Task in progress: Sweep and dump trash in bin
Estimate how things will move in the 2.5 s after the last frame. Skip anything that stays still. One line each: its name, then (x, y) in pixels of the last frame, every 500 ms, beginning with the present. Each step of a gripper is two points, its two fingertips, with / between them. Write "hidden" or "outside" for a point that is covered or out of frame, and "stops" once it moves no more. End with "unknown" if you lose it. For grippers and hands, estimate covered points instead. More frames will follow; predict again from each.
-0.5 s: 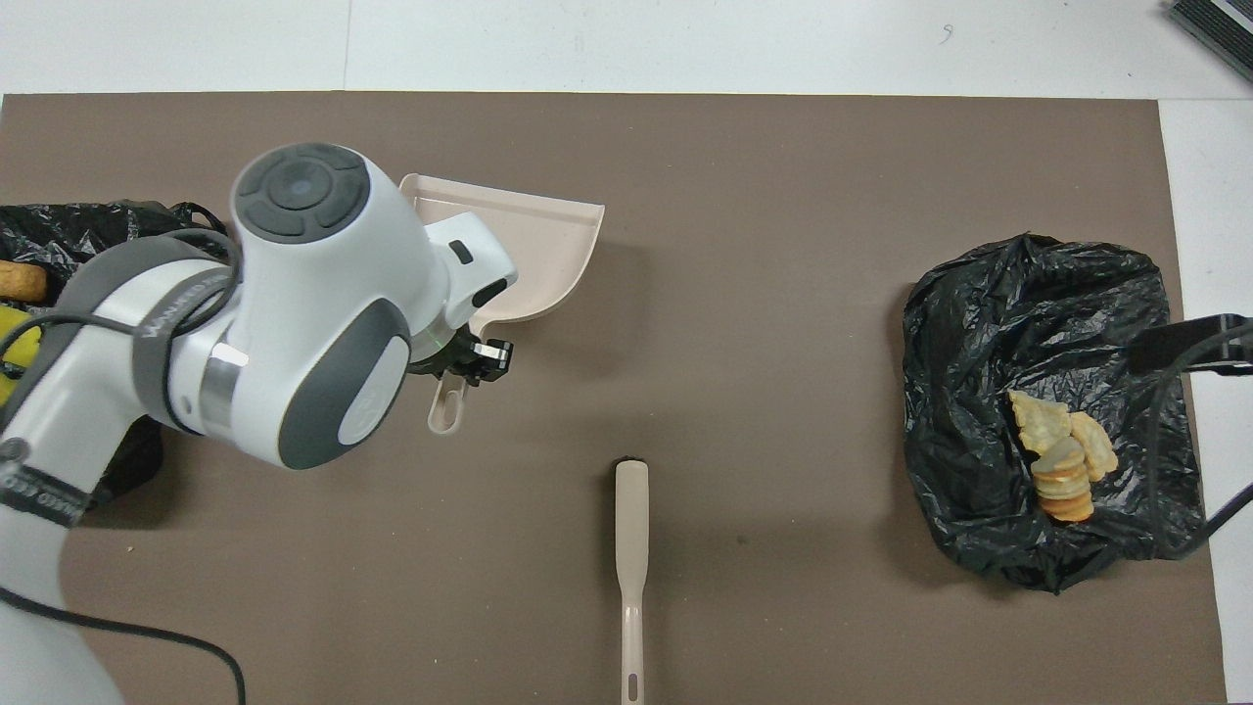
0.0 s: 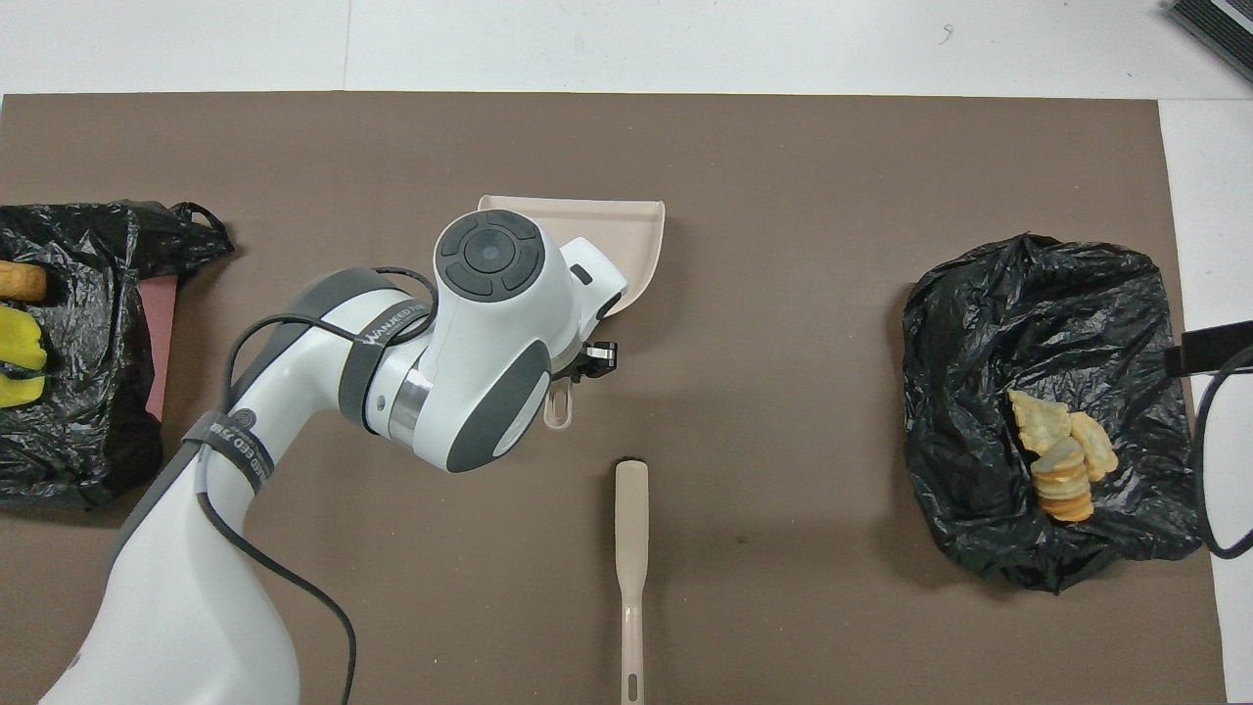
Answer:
robot's left gripper: (572, 372)/(546, 371) (600, 364)/(553, 364) (503, 308)/(420, 314) (323, 299)/(231, 294) (214, 354)/(110, 343) (183, 370)/(72, 357)

